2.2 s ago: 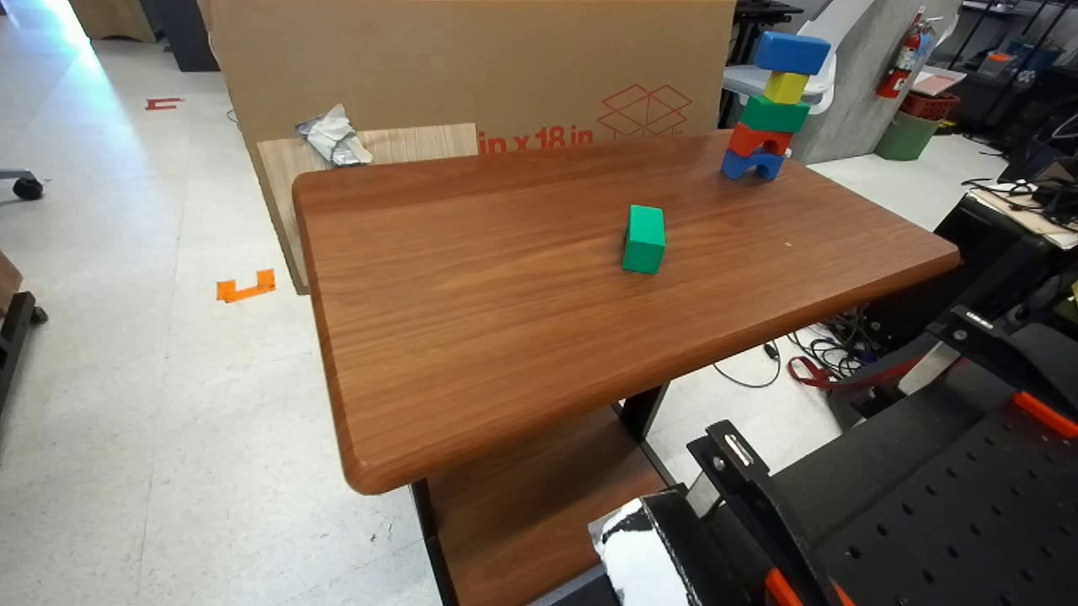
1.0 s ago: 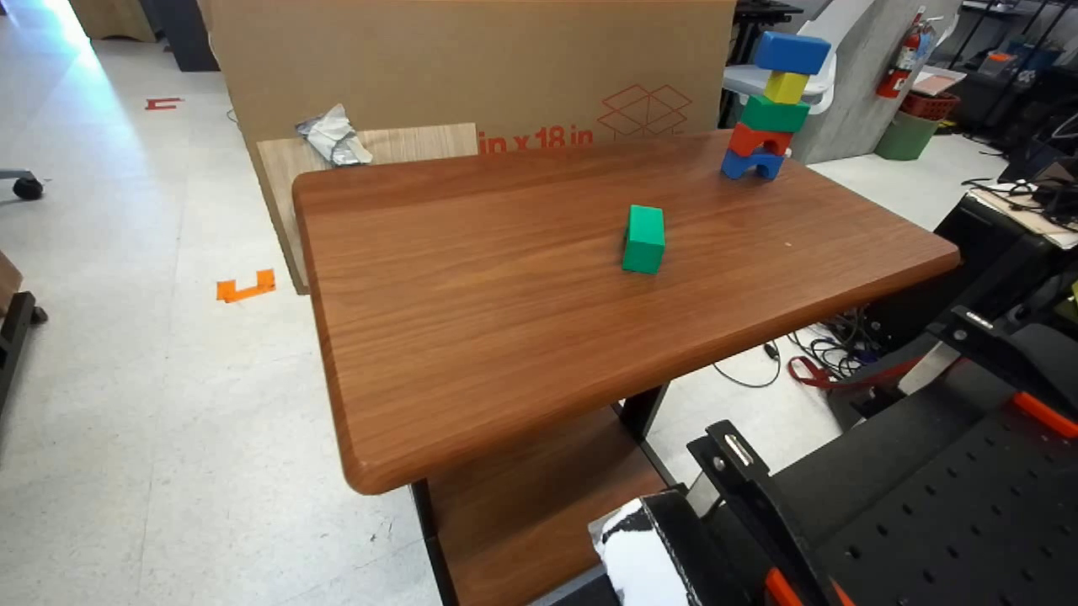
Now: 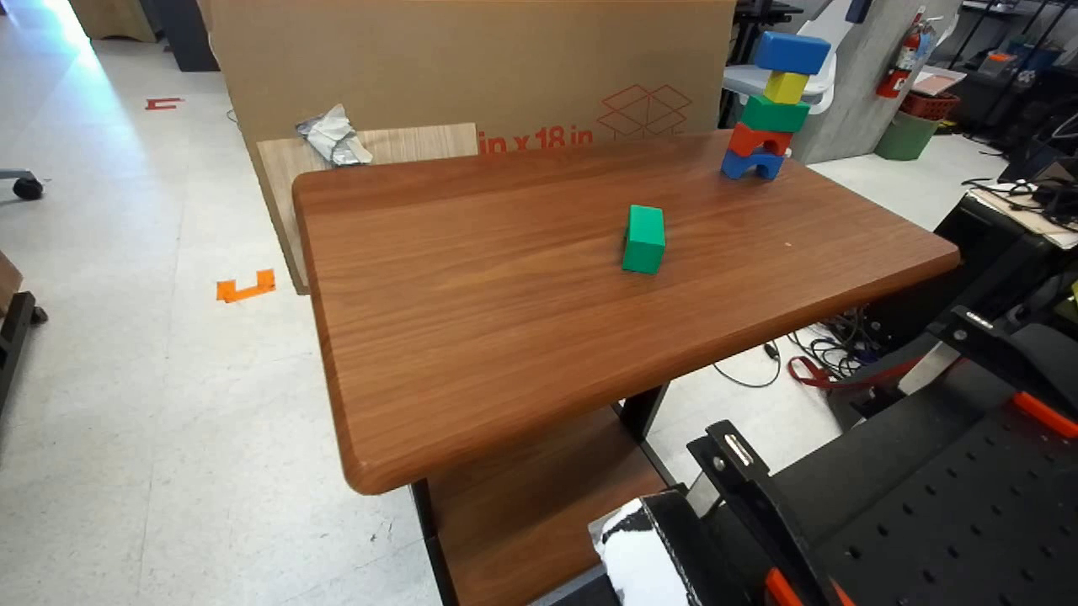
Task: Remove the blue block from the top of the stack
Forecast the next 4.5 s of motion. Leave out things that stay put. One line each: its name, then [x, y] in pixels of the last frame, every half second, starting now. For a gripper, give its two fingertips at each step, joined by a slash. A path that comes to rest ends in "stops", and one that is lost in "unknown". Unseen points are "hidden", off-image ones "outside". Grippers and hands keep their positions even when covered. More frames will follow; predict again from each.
blue rectangular block: [792, 52] [790, 52] [789, 52] [787, 42] [762, 32] [705, 62] [668, 143] [654, 173] stops
black robot gripper: [760, 15]/[854, 22] [755, 32]/[841, 38] [750, 49]/[829, 54] [749, 47]/[821, 51] [727, 39]/[797, 41] [672, 71]/[739, 66] [637, 153]/[698, 143] [628, 185]/[682, 170] [623, 190]/[681, 173] [637, 151]/[705, 136]

